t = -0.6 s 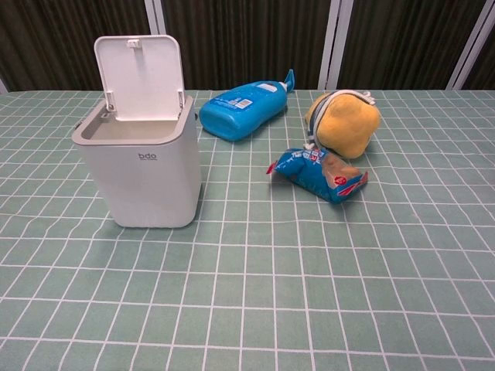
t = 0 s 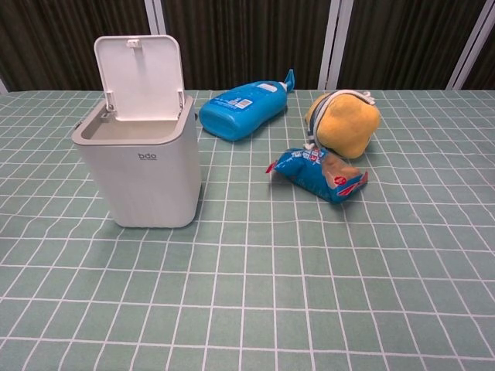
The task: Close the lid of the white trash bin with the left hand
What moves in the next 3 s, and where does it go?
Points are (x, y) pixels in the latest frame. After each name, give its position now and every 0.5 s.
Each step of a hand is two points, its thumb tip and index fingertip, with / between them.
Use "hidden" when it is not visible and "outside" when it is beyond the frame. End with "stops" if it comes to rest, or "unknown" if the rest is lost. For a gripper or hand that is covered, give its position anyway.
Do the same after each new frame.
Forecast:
white trash bin lid: (142, 78) (142, 78) (142, 78) (139, 79) (134, 114) (135, 119) (135, 118)
left robot hand: outside outside (125, 53)/(140, 27) (118, 65)/(135, 39) (90, 127)/(126, 116) (75, 129)/(120, 106) (56, 107)/(111, 70)

